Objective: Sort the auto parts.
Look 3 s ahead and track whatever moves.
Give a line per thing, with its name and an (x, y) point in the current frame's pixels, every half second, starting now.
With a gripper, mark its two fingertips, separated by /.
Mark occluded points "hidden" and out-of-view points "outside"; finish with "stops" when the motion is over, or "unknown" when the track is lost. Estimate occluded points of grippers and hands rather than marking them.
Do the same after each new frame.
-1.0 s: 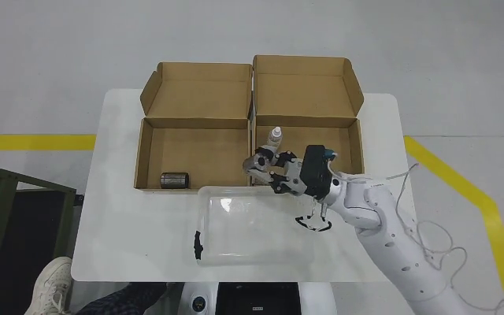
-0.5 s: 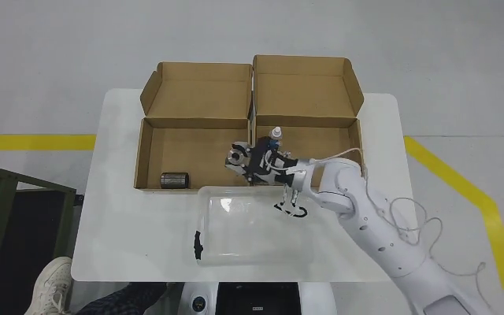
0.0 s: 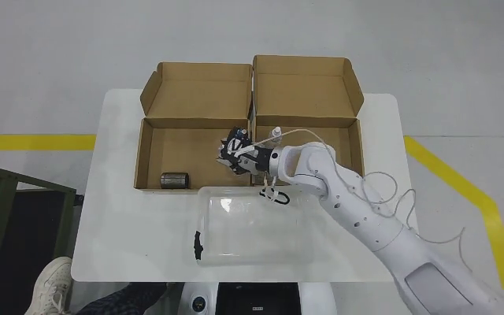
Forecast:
robot's right gripper: (217, 159)/(222, 146) (216, 160)/(221, 148) (214, 164)/(222, 144) (205, 167)/(216, 134) (241, 183)/(263, 127) (288, 187)/(320, 134) (324, 184)/(364, 140)

